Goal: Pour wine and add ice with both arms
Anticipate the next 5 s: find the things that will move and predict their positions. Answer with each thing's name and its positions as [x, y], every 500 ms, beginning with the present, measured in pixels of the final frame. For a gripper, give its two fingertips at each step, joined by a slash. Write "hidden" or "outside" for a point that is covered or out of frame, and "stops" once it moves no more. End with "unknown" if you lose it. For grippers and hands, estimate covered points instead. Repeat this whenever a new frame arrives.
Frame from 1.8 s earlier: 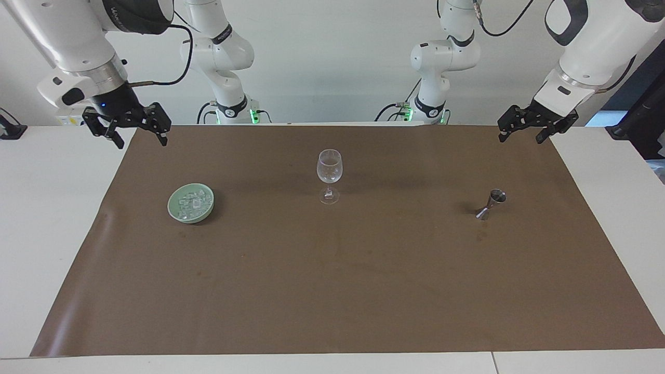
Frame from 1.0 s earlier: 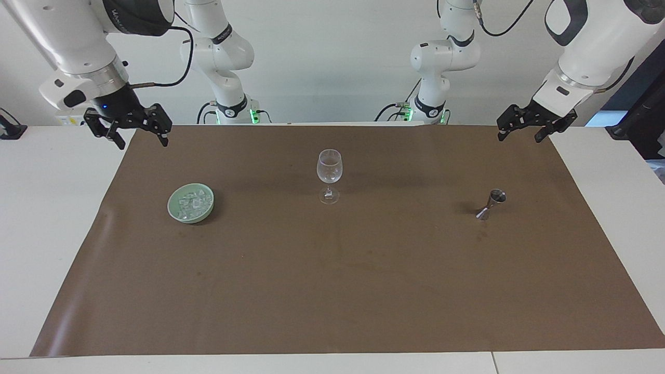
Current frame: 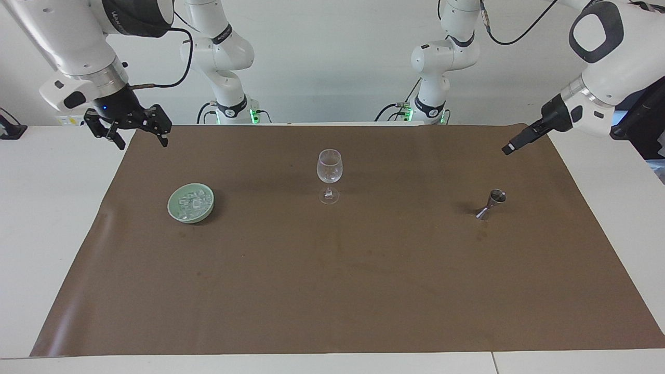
metal jigger: [490, 205] [490, 205] [490, 205] [490, 205] [490, 205] [490, 205] [490, 205] [490, 204] [488, 197] [478, 179] [428, 153]
robot's left gripper: [507, 153]/[525, 141] [528, 205]/[522, 180] [528, 223]/[519, 197] [506, 222]/[496, 197] [505, 218]/[493, 194] [497, 217]/[482, 194] [497, 217]/[482, 195] [489, 213]/[482, 203] [486, 210]/[483, 204] [475, 188]/[472, 182] [422, 161]/[421, 155]

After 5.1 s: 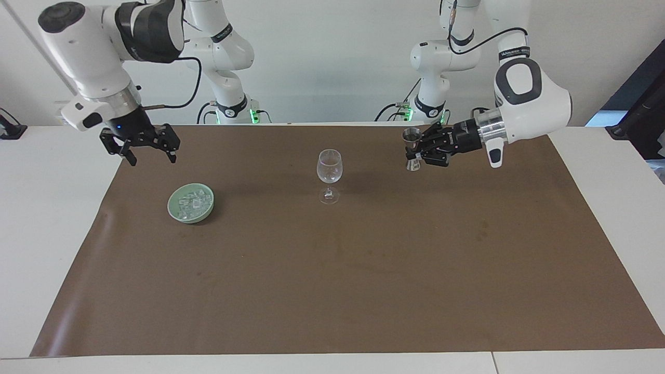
metal jigger: [412, 149] [370, 147] [359, 154] [355, 157] [356, 160] [355, 160] [352, 159] [351, 158] [353, 157] [366, 158] [402, 164]
clear ice cube: [195, 204] [195, 204] [195, 204] [195, 204] [195, 204] [195, 204] [195, 204] [195, 204] [195, 204] [195, 204] [209, 194]
robot's left gripper: [407, 157]/[406, 151] [365, 154]/[365, 149] [357, 164]/[357, 158] [354, 165]/[355, 160] [357, 168]/[357, 164] [356, 169]/[357, 165] [353, 168]/[355, 164] [352, 167]/[354, 163] [355, 166]/[357, 162] [359, 165]/[359, 161] [398, 171]/[398, 166]
robot's right gripper: [137, 165]/[174, 163] [170, 196]/[200, 194] [181, 203]/[202, 201] [183, 205]/[201, 203] [184, 207]/[201, 205] [186, 205]/[202, 204] [188, 205]/[201, 204] [189, 205]/[200, 204] [191, 205]/[200, 204] [192, 205]/[199, 204] [190, 198]/[197, 197]

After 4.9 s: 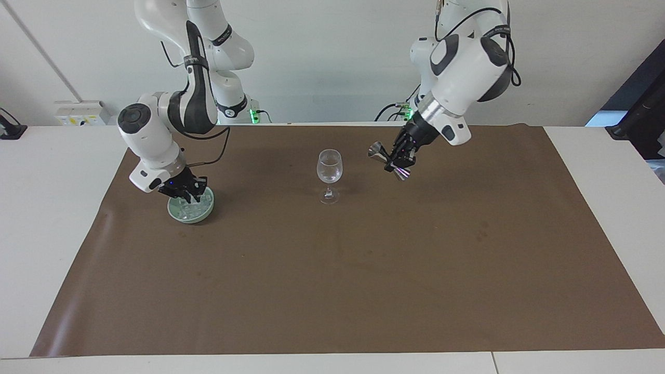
metal jigger: [389, 161] [435, 172] [477, 182] [504, 191] [509, 201] [507, 212] stops
clear ice cube: [193, 201] [248, 177] [302, 160] [333, 153] [332, 160] [330, 175] stops
robot's left gripper: [386, 170]/[386, 165] [430, 176]/[428, 171] [472, 193]/[469, 188] [502, 199]/[498, 194] [509, 212]/[504, 207] [505, 220]/[500, 215] [504, 220]/[499, 215] [517, 223]/[498, 204] [540, 216]/[523, 195] [543, 203]/[536, 183] [508, 177]/[524, 165]
robot's right gripper: [191, 202]/[198, 201] [221, 181]/[229, 180] [305, 158]/[313, 157] [335, 154]/[343, 154] [329, 155]/[337, 154] [318, 154]/[340, 153] [245, 158]/[280, 160] [152, 137]/[188, 139] [130, 114]/[167, 116] [125, 119]/[163, 120] [125, 120]/[162, 121]

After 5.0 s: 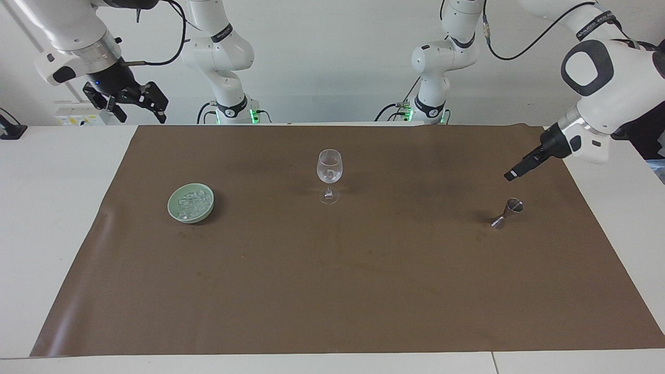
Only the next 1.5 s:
robot's left gripper: [508, 177]/[524, 165] [487, 157]/[517, 154] [496, 143]/[530, 142] [494, 138]/[529, 138]

